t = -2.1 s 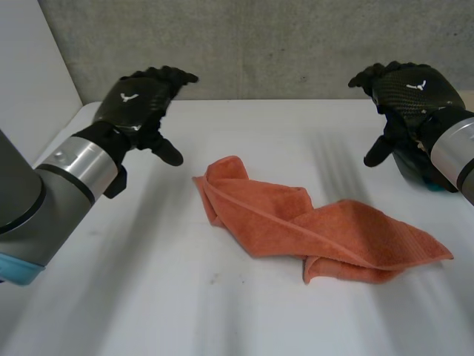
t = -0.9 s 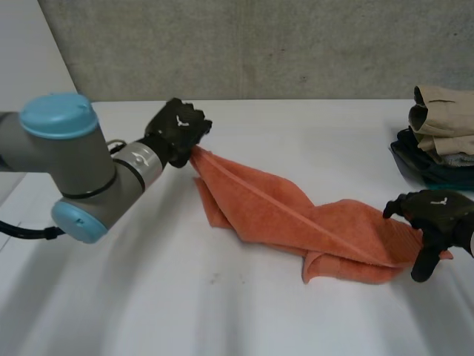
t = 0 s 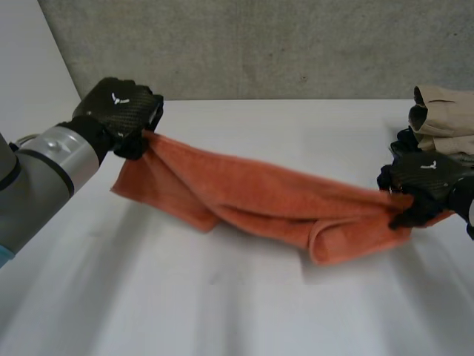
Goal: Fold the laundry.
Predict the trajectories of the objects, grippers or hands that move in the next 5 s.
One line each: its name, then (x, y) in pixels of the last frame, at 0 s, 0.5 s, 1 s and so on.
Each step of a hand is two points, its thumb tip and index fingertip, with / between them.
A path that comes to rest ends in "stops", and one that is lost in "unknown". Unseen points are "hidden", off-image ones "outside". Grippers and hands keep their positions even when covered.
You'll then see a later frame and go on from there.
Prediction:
orange towel: (268, 202) (273, 216) (278, 230) (270, 200) (230, 61) (232, 180) (232, 196) (233, 196) (238, 196) (245, 200) (252, 203)
left robot hand: (146, 138)/(156, 123) (145, 151)/(153, 137) (140, 175)/(149, 161) (126, 230)/(139, 215) outside (129, 219)/(137, 203) (110, 238)/(141, 193) (114, 214)/(146, 185) (111, 186)/(128, 163) (106, 185)/(118, 163) (101, 183)/(108, 163)
right robot hand: (391, 225)/(382, 187) (392, 233)/(383, 204) (400, 241)/(387, 219) (425, 251)/(402, 225) outside (361, 208)/(349, 185) (372, 230)/(360, 208) (375, 229)/(365, 207) (385, 223)/(375, 201) (393, 212)/(380, 189) (402, 202)/(386, 178)

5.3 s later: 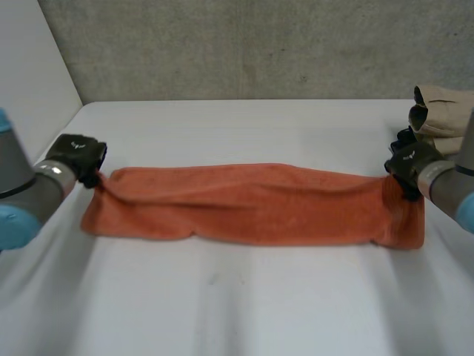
orange towel: (256, 205) (256, 197) (256, 197) (309, 209) (257, 208) (239, 209) (237, 211) (235, 213) (235, 213) (228, 216) (224, 218)
left robot hand: (98, 182)/(102, 163) (127, 165)/(136, 110) (122, 194)/(137, 131) (112, 198)/(126, 132) (103, 193)/(115, 124) (122, 187)/(135, 117) (149, 182)/(162, 111) (175, 177)/(190, 105) (201, 211)/(216, 162) (196, 237)/(215, 189) (190, 243)/(212, 186)
right robot hand: (407, 195)/(390, 171) (390, 176)/(371, 125) (397, 226)/(387, 193) outside (182, 211)/(169, 195) (205, 208)/(189, 176) (233, 203)/(214, 152) (261, 198)/(239, 128) (281, 210)/(262, 147) (269, 227)/(246, 171) (256, 240)/(232, 187)

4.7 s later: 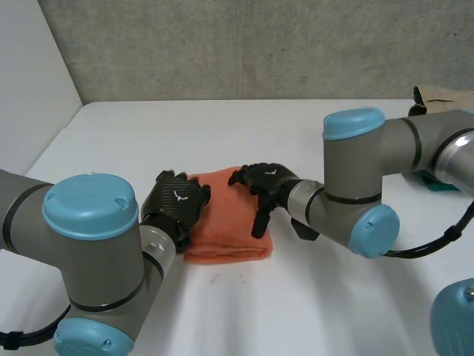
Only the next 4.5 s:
orange towel: (224, 217) (224, 219) (221, 216) (219, 213) (245, 180) (314, 101) (427, 82) (458, 95) stops
left robot hand: (185, 245)/(208, 191) (193, 241)/(215, 182) (199, 227)/(231, 162) (205, 214)/(248, 143) (204, 200)/(252, 124) (193, 186)/(238, 108) (194, 186)/(238, 108) (197, 187)/(242, 108) (201, 186)/(250, 103) (205, 182)/(255, 96)
right robot hand: (256, 235)/(230, 182) (256, 243)/(234, 191) (244, 244)/(226, 197) (232, 245)/(217, 203) (253, 201)/(241, 164) (323, 90)/(314, 57) outside outside outside outside

